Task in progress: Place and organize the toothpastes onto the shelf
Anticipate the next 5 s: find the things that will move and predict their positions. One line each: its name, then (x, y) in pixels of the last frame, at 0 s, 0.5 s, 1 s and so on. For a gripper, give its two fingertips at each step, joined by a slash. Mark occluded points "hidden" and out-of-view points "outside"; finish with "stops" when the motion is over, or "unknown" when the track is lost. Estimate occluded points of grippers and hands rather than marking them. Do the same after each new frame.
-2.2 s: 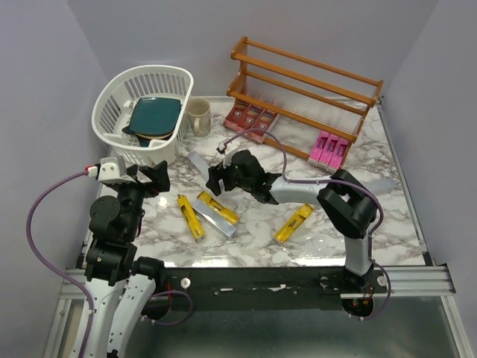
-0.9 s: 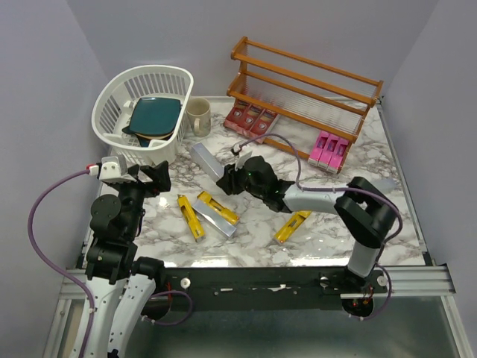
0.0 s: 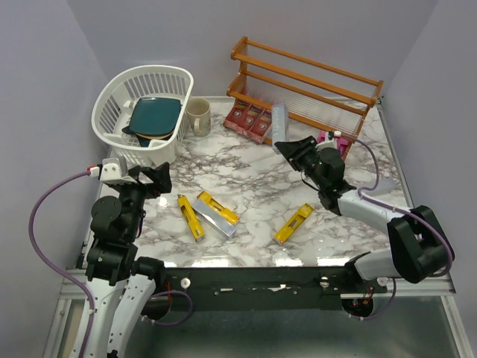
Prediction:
silver toothpaste box: (279, 128) (332, 122) (341, 129) (346, 126) (348, 124) (353, 122) (353, 122) (353, 123) (353, 123) (353, 123) hidden
robot's right gripper: (276, 143)/(281, 148) (324, 133)/(324, 140) (334, 138)/(332, 146) (340, 135)/(337, 143) (343, 132)/(340, 139) (348, 130)/(344, 137) (349, 128)/(341, 142) (346, 129)/(337, 147) (343, 139)/(353, 156) (345, 129)/(366, 141) (343, 123)/(361, 130)

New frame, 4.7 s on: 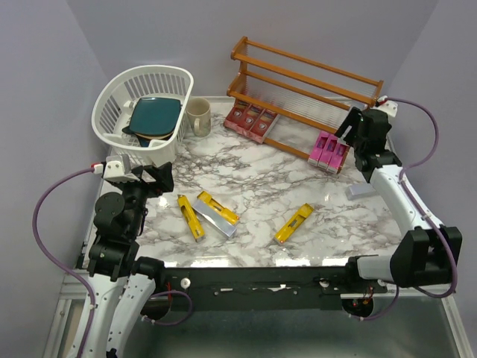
robot's left gripper: (143, 165)/(170, 162) (144, 165)/(170, 162) (144, 165)/(170, 162) (144, 165)/(170, 162) (144, 165)/(170, 162) (144, 165)/(170, 162) (144, 165)/(170, 162) (144, 165)/(170, 162) (155, 166)/(180, 163) (177, 191)/(197, 183) (181, 192)/(200, 183)
robot's right gripper: (342, 126)/(363, 136) (342, 125)/(360, 132) (344, 129)/(356, 133) (347, 123)/(359, 128) (345, 123)/(358, 127) (346, 124)/(359, 129) (349, 121)/(370, 131) (324, 120)/(351, 125) (257, 168)/(278, 158) (234, 205)/(249, 189) (225, 237)/(235, 220)

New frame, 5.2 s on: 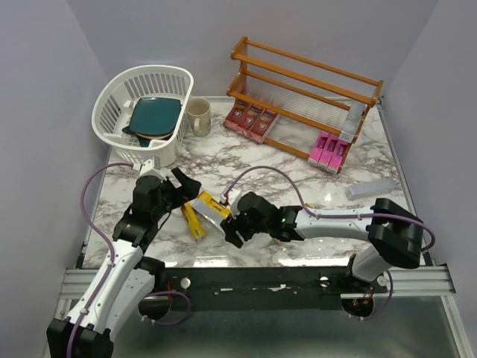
silver toothpaste box: (215, 219) (213, 217) (215, 216) (227, 189) (228, 181) (227, 181) (228, 183) (228, 183) (229, 183) (228, 180) (228, 178)
robot's left gripper: (181, 191)/(200, 182) (174, 186)/(194, 178) (175, 183)/(194, 175) (187, 172)/(202, 170) (205, 160)/(216, 164) (220, 157)/(227, 164) (222, 157)/(224, 161) (223, 159)/(225, 161) (218, 161)/(221, 160) (215, 158)/(217, 153) (215, 159)/(217, 154)
robot's right gripper: (226, 239)/(236, 223) (224, 241)/(233, 228) (228, 236)/(235, 228) (236, 213)/(243, 207) (241, 205)/(244, 199) (240, 206)/(240, 202) (244, 206)/(243, 202) (245, 207)/(244, 201) (253, 196)/(261, 180) (239, 199)/(256, 179) (232, 196)/(247, 180)

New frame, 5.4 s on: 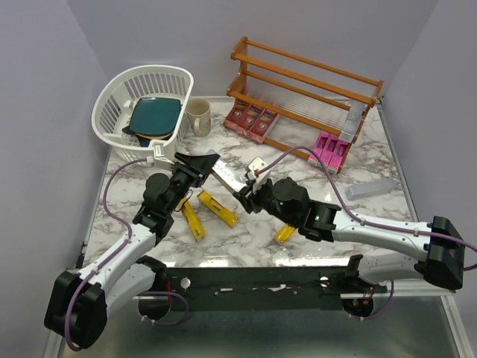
silver toothpaste box: (228, 176) (256, 152) hidden hidden hidden hidden hidden hidden hidden hidden hidden
robot's left gripper: (215, 159)/(218, 153) (177, 155)/(190, 143) (131, 168)/(157, 159) (132, 174)/(159, 166) stops
robot's right gripper: (234, 192)/(244, 182) (251, 177)/(263, 170) (293, 138)/(306, 138) (317, 119)/(330, 121) (329, 114)/(340, 117) (327, 120)/(339, 123) (330, 122)/(342, 125) (330, 121)/(346, 126) (330, 119)/(347, 124) (326, 112)/(338, 115) (325, 107)/(337, 109)

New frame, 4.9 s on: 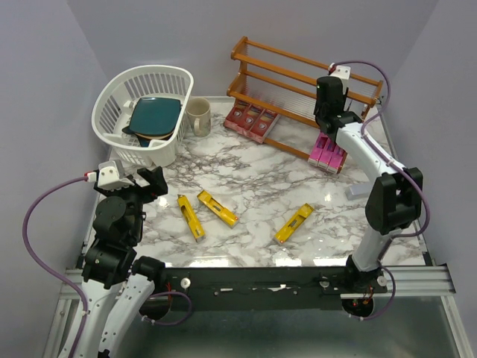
silver toothpaste box: (370, 189) (370, 189) (370, 189) (370, 189) (370, 189) (370, 189) (370, 189) (370, 189) (369, 188) (364, 183) (329, 187)
robot's left gripper: (132, 174)/(159, 166) (132, 174)/(159, 166) (133, 174)/(160, 167) (133, 174)/(161, 167) (133, 174)/(160, 167) (133, 174)/(160, 167) (134, 175)/(161, 169) (139, 175)/(166, 171) (140, 175)/(168, 172) (143, 175)/(170, 173) (160, 171)/(185, 172)
robot's right gripper: (325, 105)/(336, 107) (331, 109)/(342, 111) (332, 113)/(344, 114) (334, 115)/(346, 118) (333, 117)/(347, 120) (334, 110)/(359, 118) (373, 133)/(397, 151) (374, 166)/(387, 188) (371, 180)/(376, 195) (372, 172)/(376, 182) (328, 179)/(333, 184)

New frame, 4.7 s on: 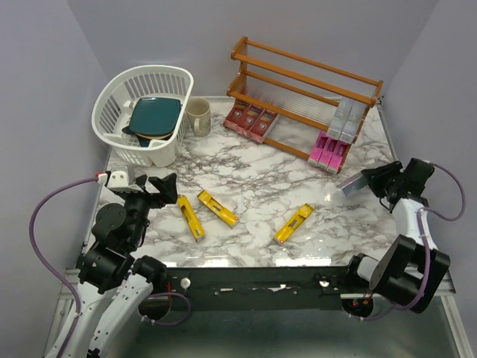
silver toothpaste box: (361, 180) (313, 190) (277, 198) (268, 198) (267, 198) (267, 198) (277, 195) (266, 185) (259, 175) stops
robot's left gripper: (147, 174)/(174, 173) (170, 169)/(194, 172) (215, 174)/(231, 176) (245, 170)/(260, 175) (260, 169)/(271, 174) (265, 169)/(269, 171) (267, 170)/(270, 171) (254, 162)/(258, 161) (243, 155)/(245, 151) (242, 153)/(244, 148) (241, 155)/(244, 146)
robot's right gripper: (363, 171)/(367, 180) (311, 184)/(315, 187) (276, 192)/(277, 191) (266, 193)/(265, 191) (264, 191)/(262, 190) (265, 193)/(263, 191) (266, 194)/(261, 187) (272, 188)/(278, 172) (270, 191)/(284, 173) (266, 191)/(277, 177) (268, 189)/(276, 180)

